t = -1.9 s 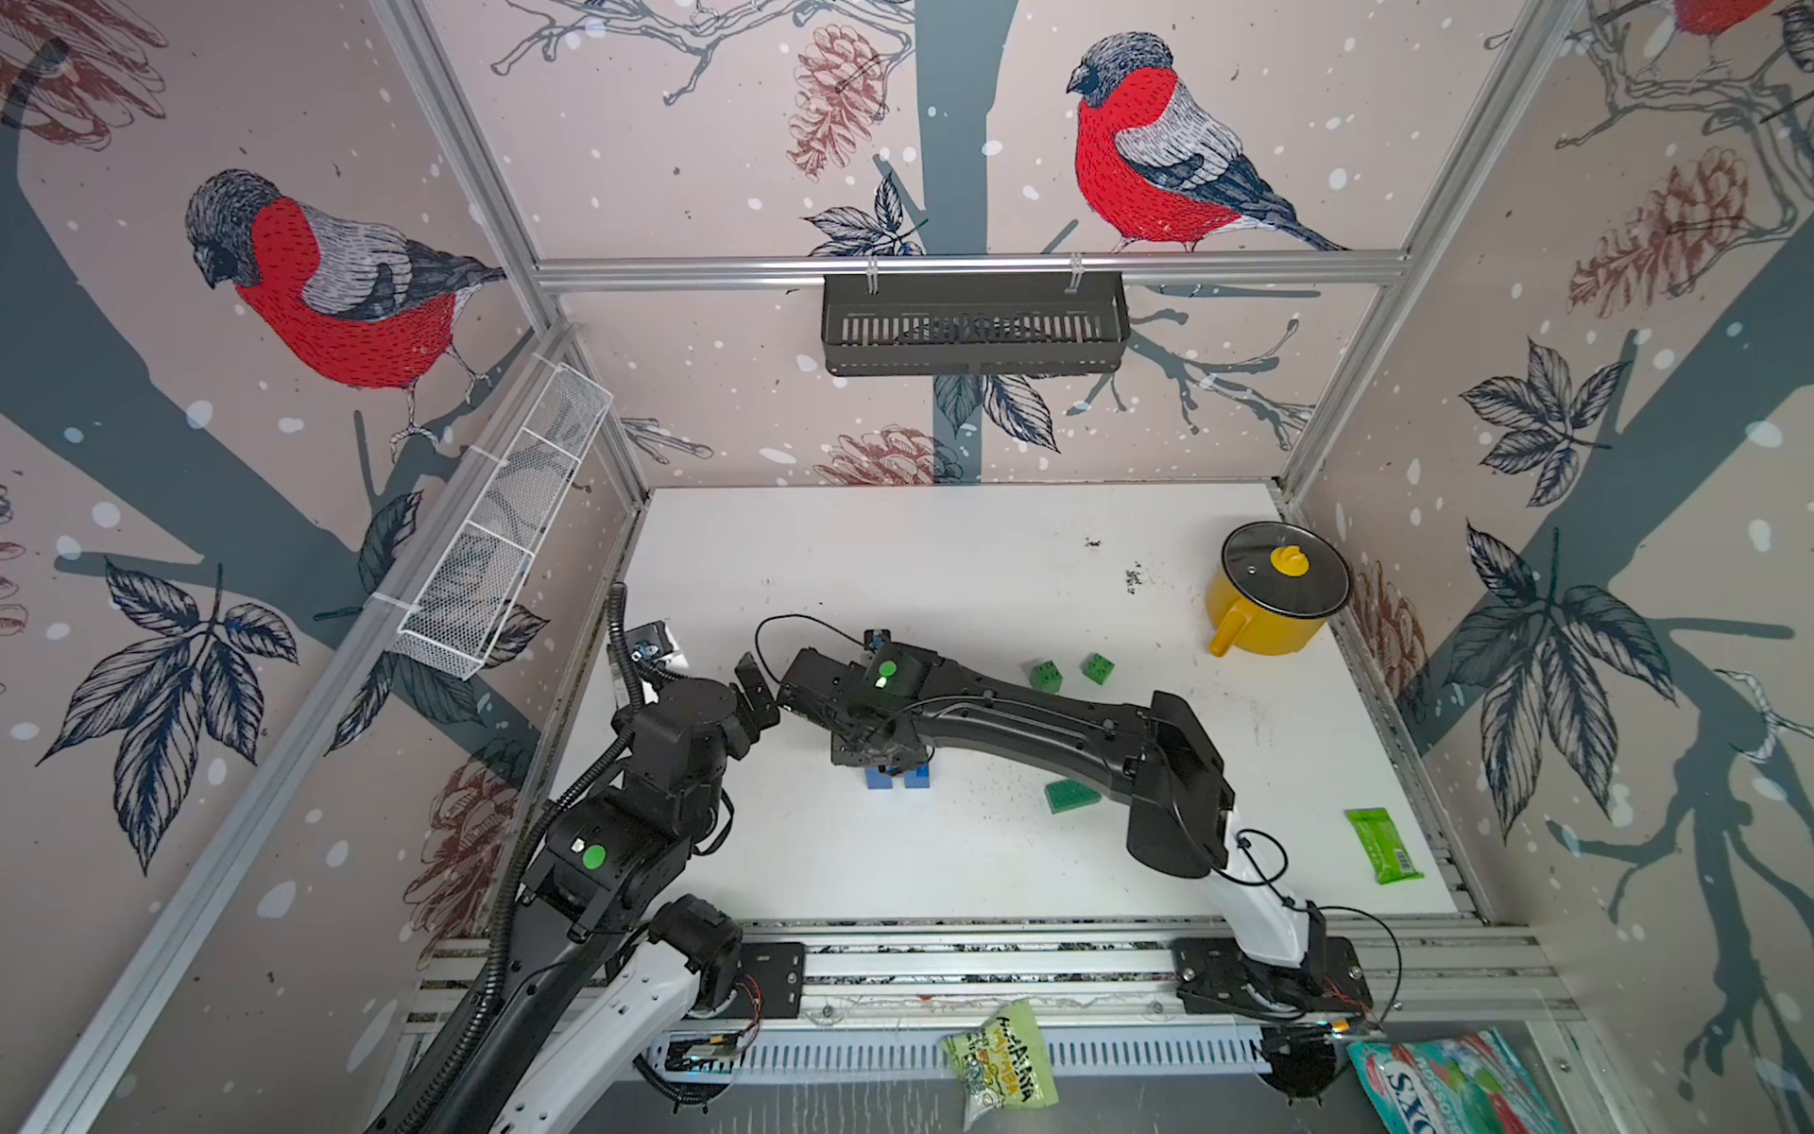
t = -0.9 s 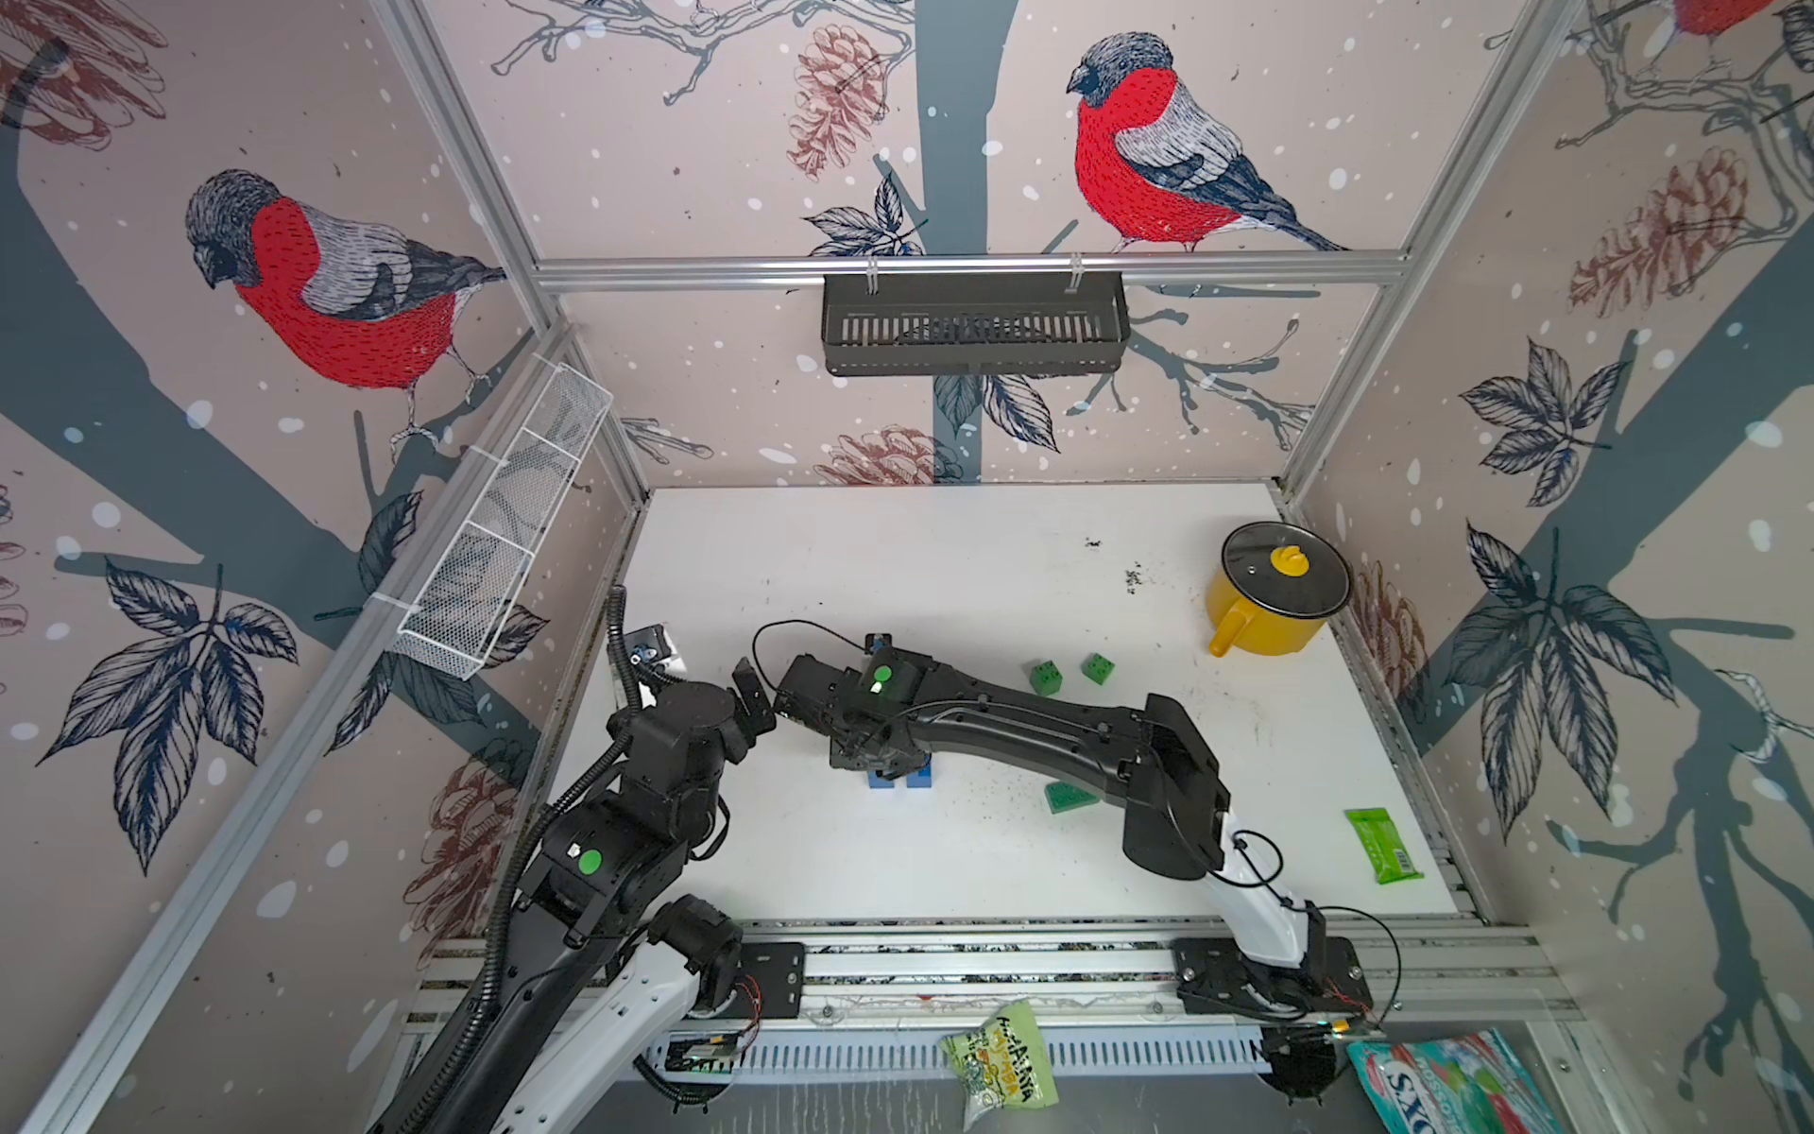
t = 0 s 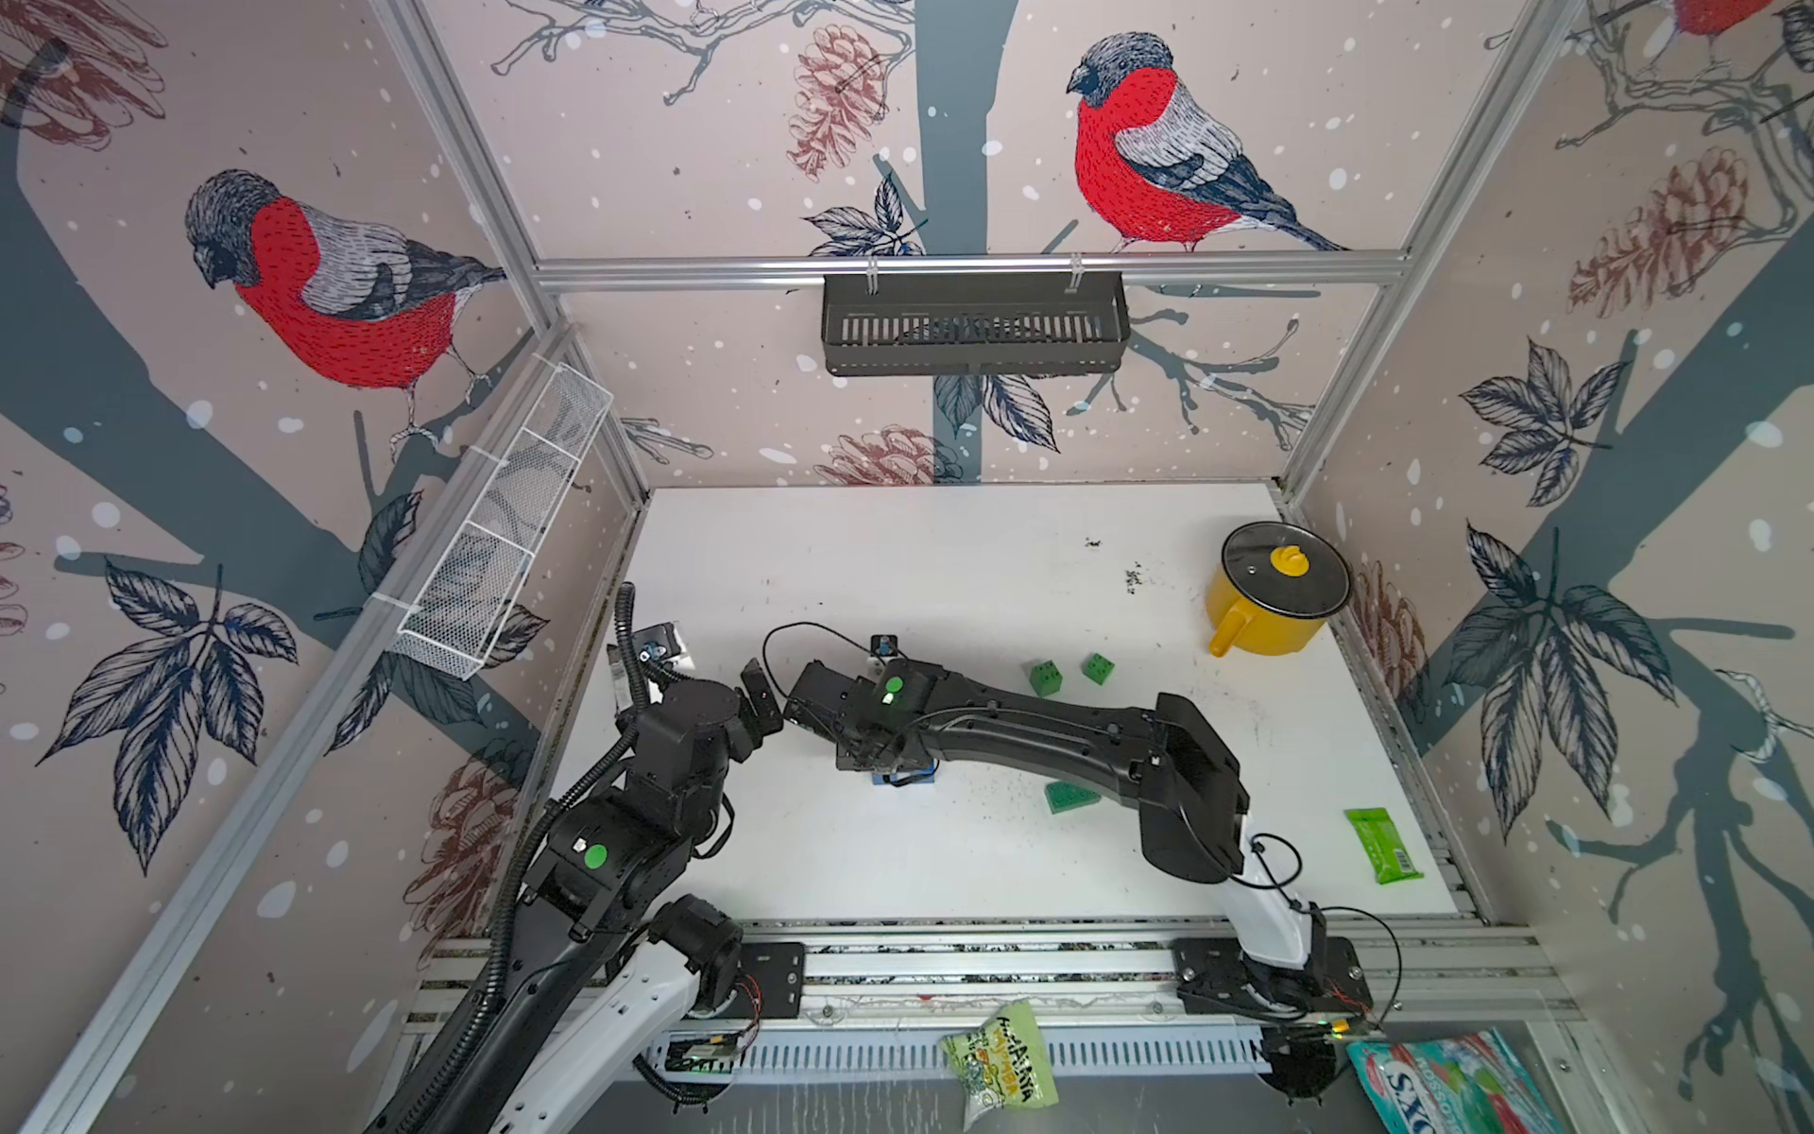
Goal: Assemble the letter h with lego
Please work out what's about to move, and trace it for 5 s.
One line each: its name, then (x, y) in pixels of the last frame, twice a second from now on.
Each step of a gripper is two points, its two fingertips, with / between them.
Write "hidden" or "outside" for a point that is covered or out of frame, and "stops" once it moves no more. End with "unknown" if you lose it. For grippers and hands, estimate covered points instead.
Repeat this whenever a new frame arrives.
robot's left gripper: (673, 691)/(757, 664) (679, 690)/(763, 665) (683, 687)/(766, 662) (684, 687)/(768, 662) (706, 685)/(788, 665) (795, 730)/(868, 707) (847, 773)/(918, 753) (871, 766)/(926, 752) (871, 761)/(919, 751) stops
robot's right gripper: (872, 749)/(897, 749) (872, 747)/(896, 746) (866, 739)/(892, 738) (846, 735)/(911, 730) (955, 664)/(1034, 668) (1096, 668)/(1164, 686) (1068, 697)/(1133, 704) (1063, 696)/(1127, 700) stops

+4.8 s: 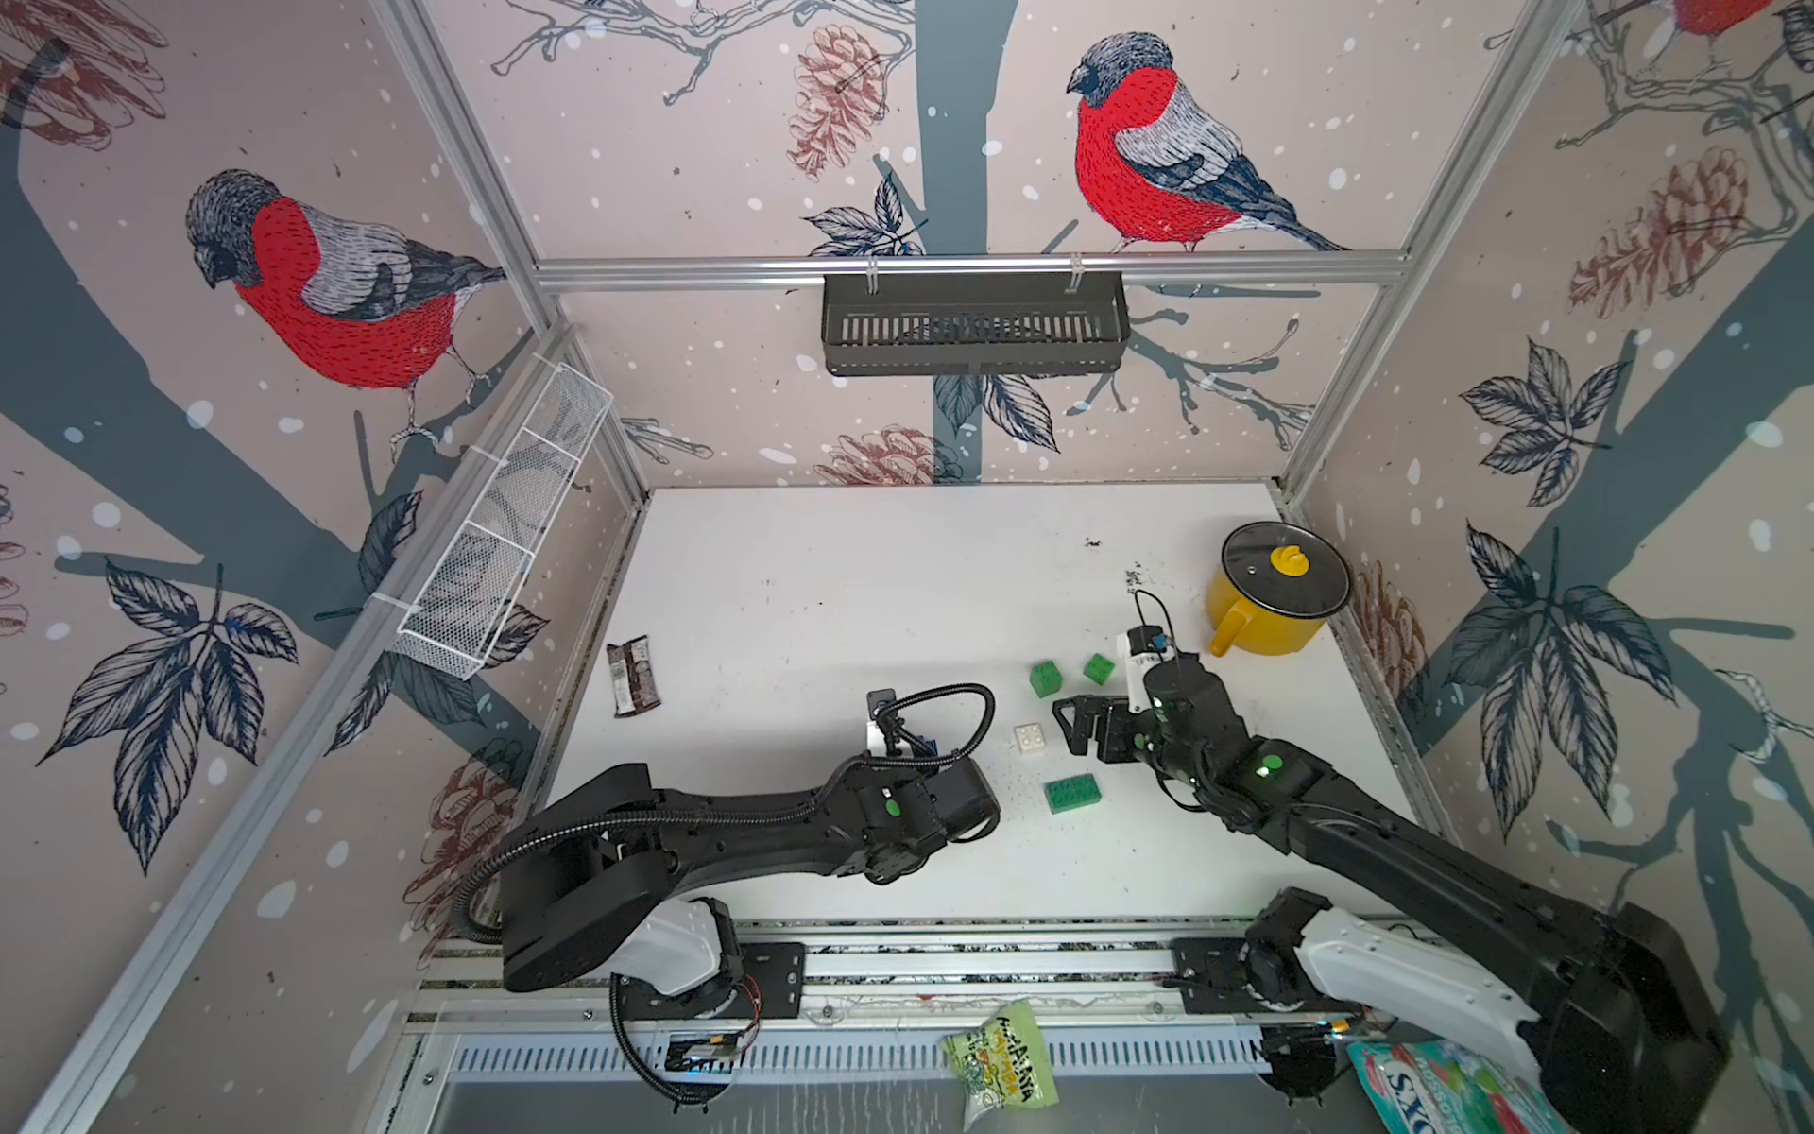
blue lego assembly: (904, 754) hidden hidden hidden hidden hidden hidden hidden (890, 774) (889, 782) (887, 789)

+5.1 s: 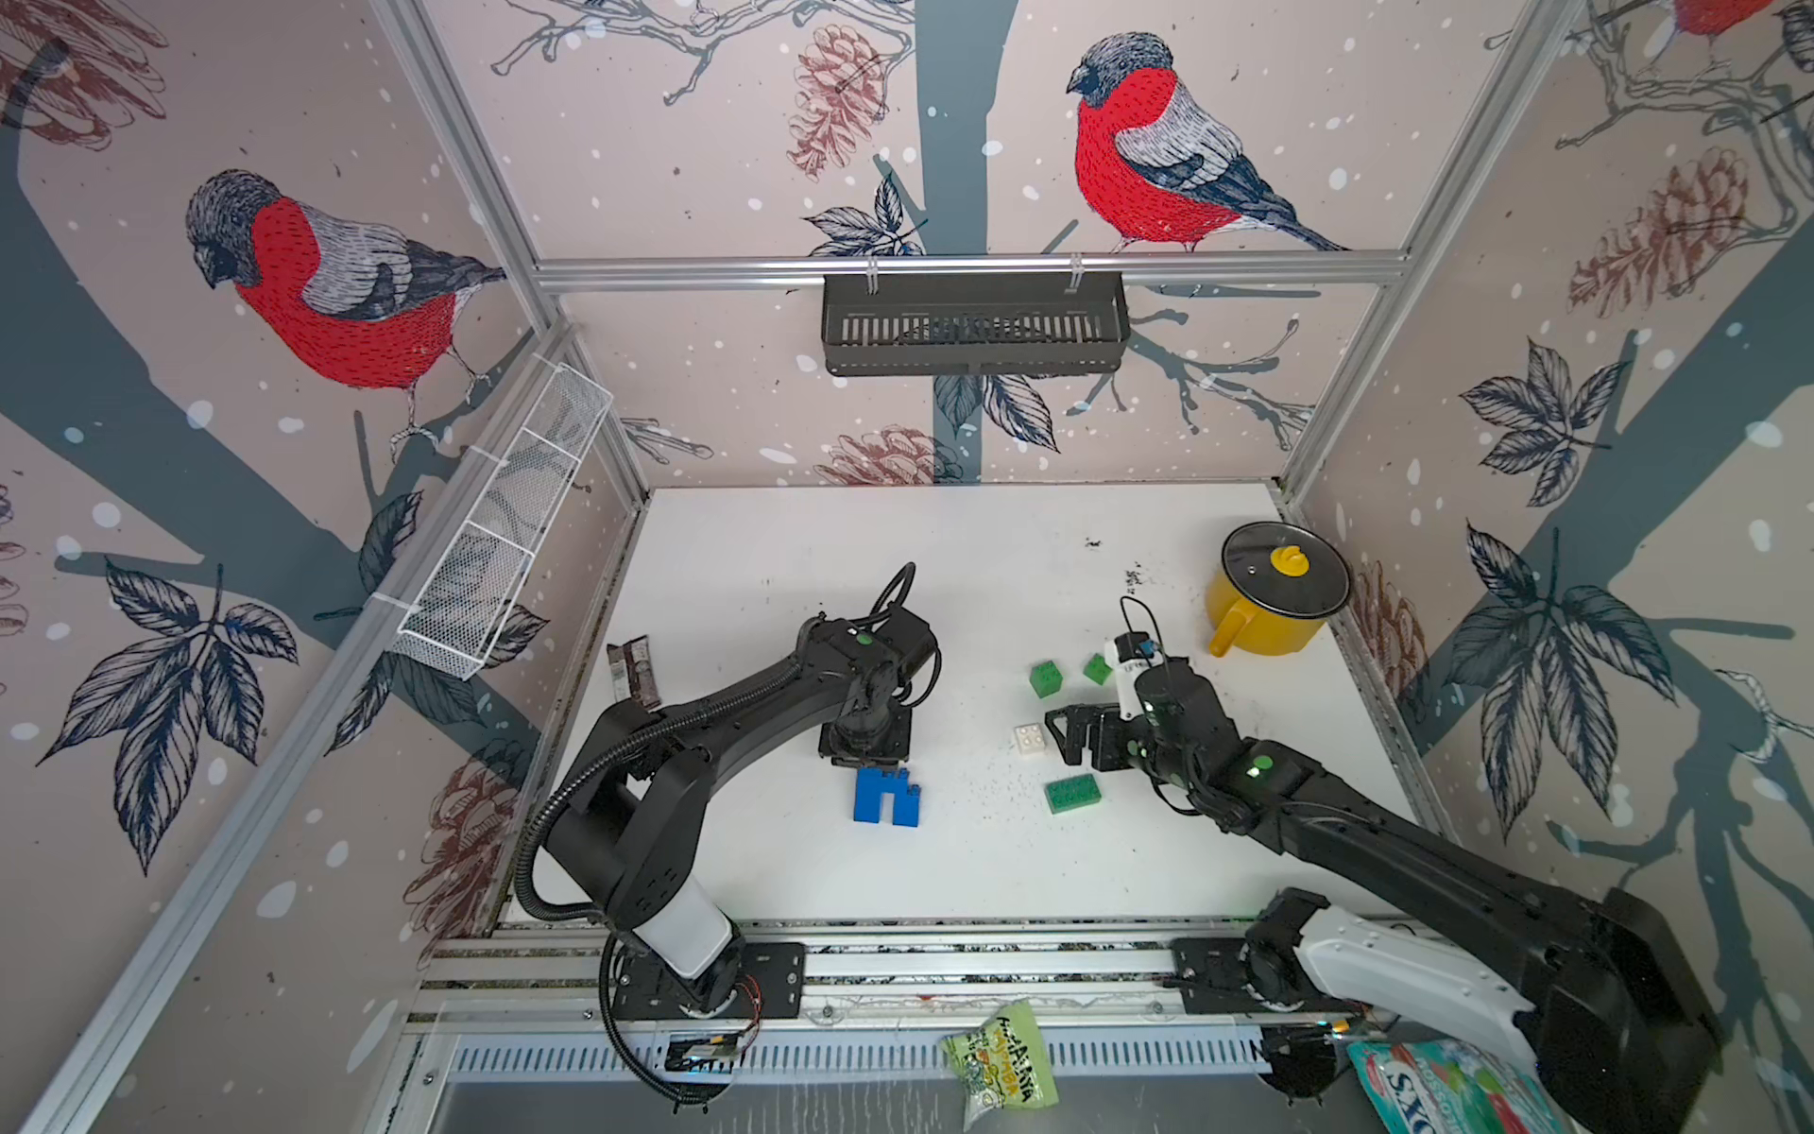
blue lego assembly: (887, 791) (880, 771) (873, 758) stops
robot's left gripper: (859, 762)/(885, 764) (856, 753)/(881, 755) (850, 735)/(875, 737) (845, 730)/(874, 731) (824, 674)/(891, 673) (775, 646)/(852, 642) (750, 652)/(828, 647) (761, 679)/(839, 682) stops
robot's right gripper: (1048, 718)/(1109, 714) (1043, 723)/(1103, 718) (1039, 728)/(1099, 720) (1035, 731)/(1095, 722) (1038, 724)/(1099, 714) (1049, 710)/(1116, 708) (1024, 675)/(1086, 671) (1019, 666)/(1067, 660) (1018, 675)/(1058, 669) stops

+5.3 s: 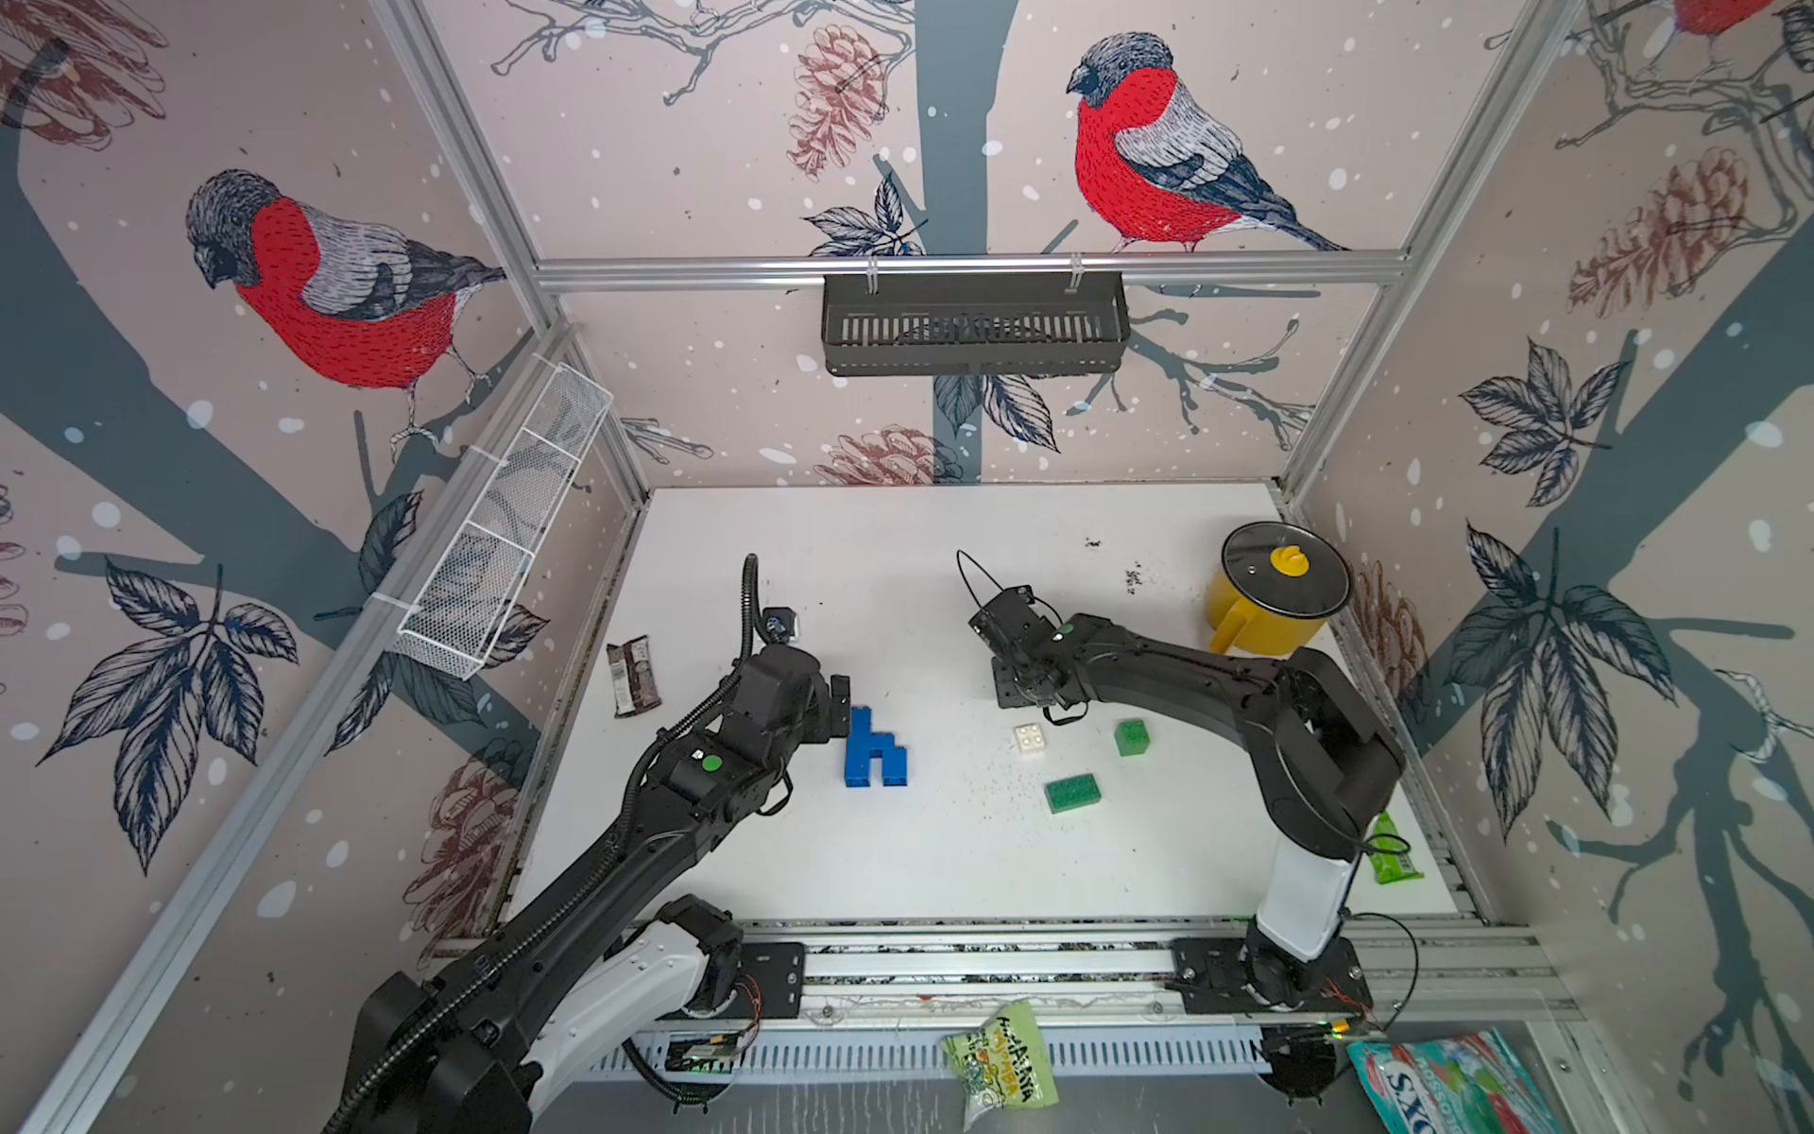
robot's right gripper: (1015, 683)/(1036, 679) (991, 699)/(1014, 698) (990, 709)/(1013, 709) (978, 707)/(1021, 708) (1022, 665)/(1077, 669) (1101, 709)/(1158, 716) (1108, 735)/(1154, 738) (1113, 735)/(1148, 737) (1117, 732)/(1141, 734) (1067, 697)/(1091, 697) (1047, 696)/(1070, 695)

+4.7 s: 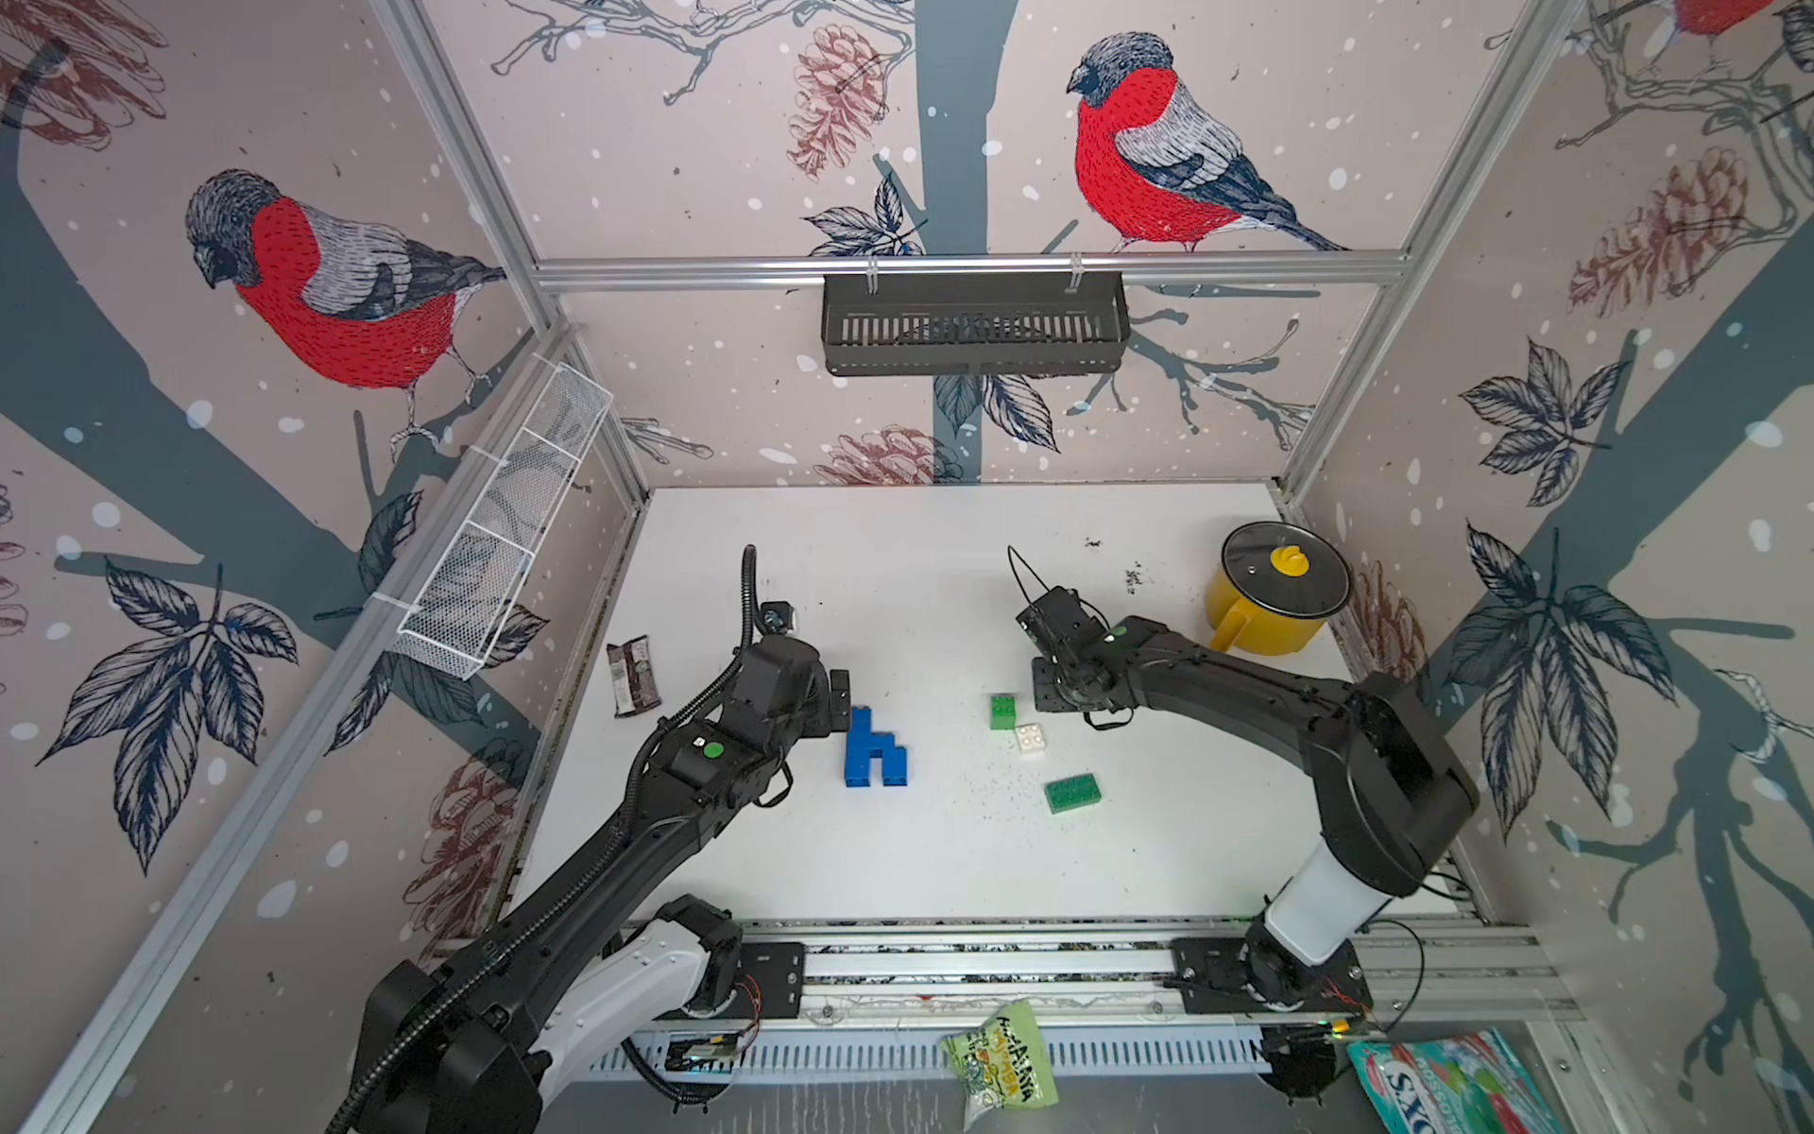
robot's right gripper: (1050, 689)/(1072, 689) (1046, 697)/(1068, 696) (1042, 702)/(1066, 701) (1015, 686)/(1085, 683) (1043, 755)/(1115, 744) (1040, 799)/(1109, 781) (1041, 805)/(1104, 788) (1046, 801)/(1096, 788) (1050, 792)/(1096, 782) (1027, 732)/(1074, 728) (996, 687)/(1043, 683)

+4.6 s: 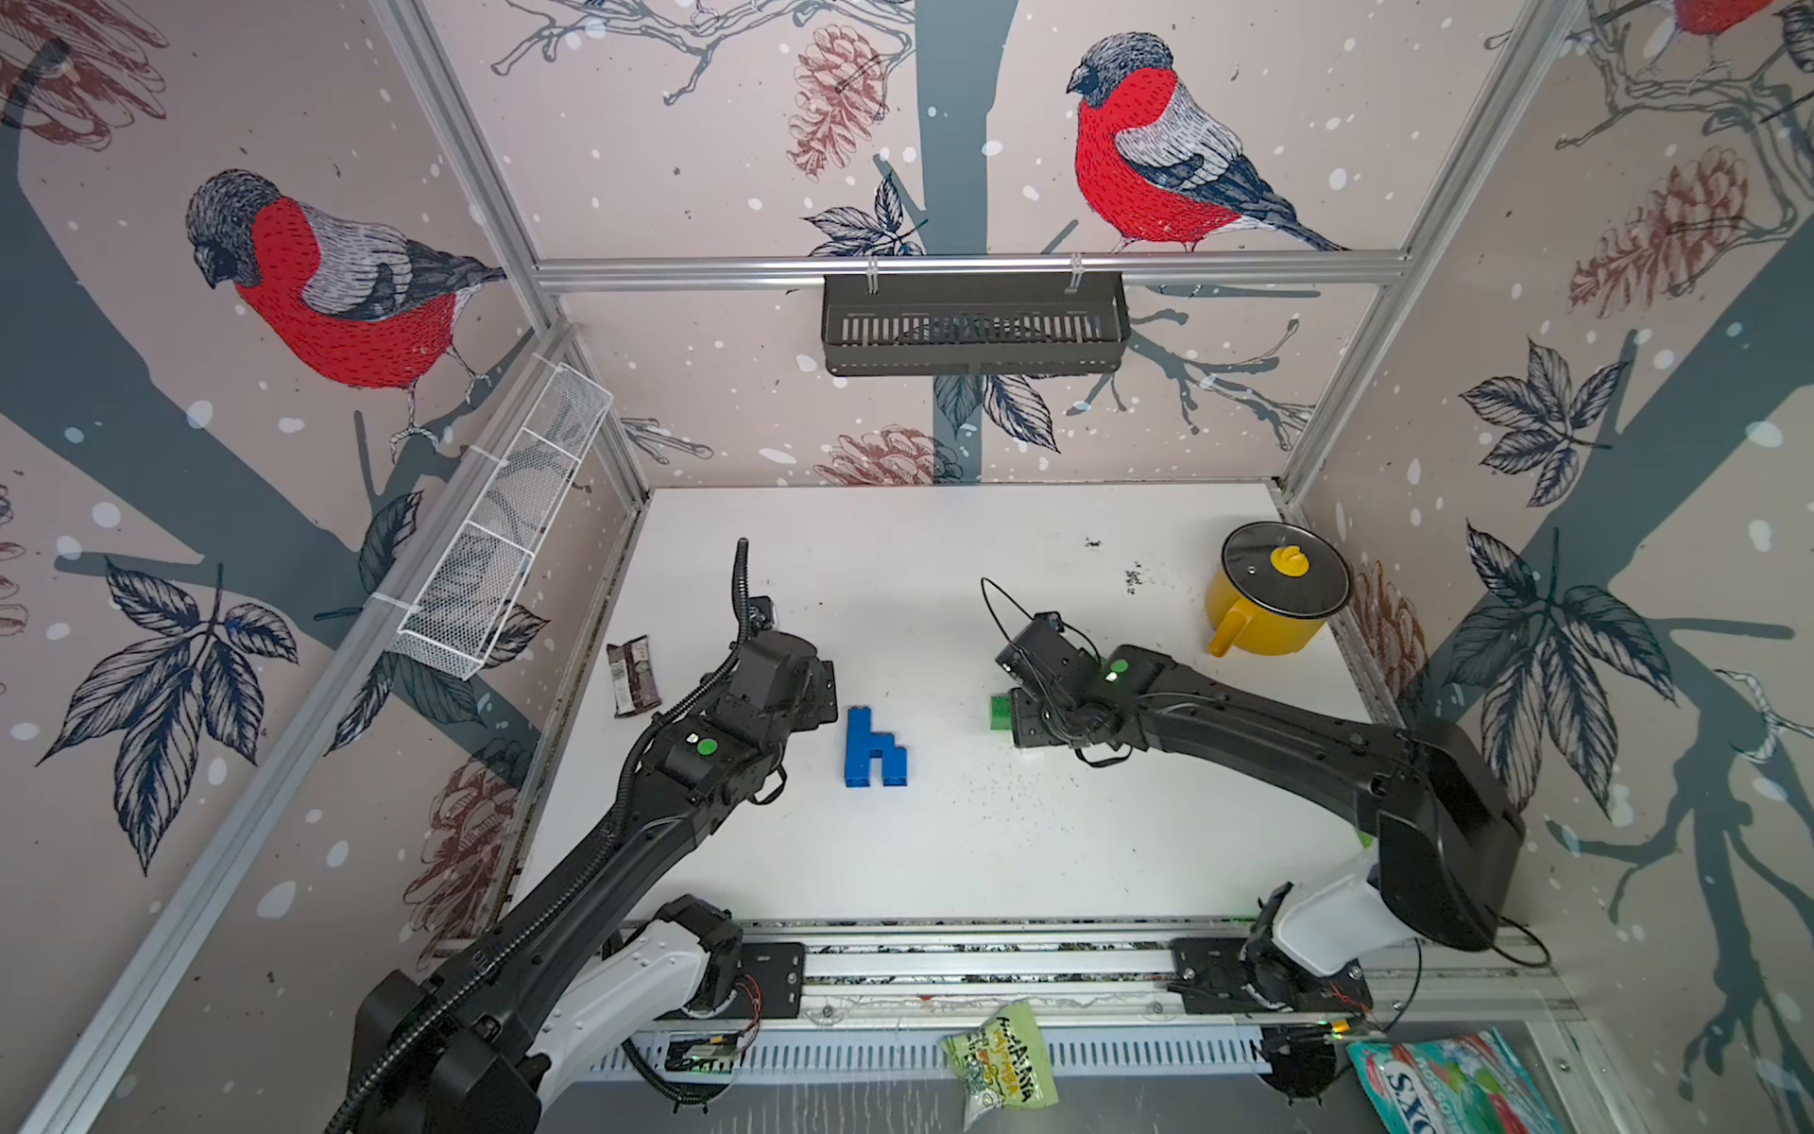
robot's right gripper: (1018, 718)/(1065, 714) (993, 686)/(1040, 681) (986, 678)/(1032, 674) (999, 691)/(1045, 687) (995, 698)/(1041, 694) stops

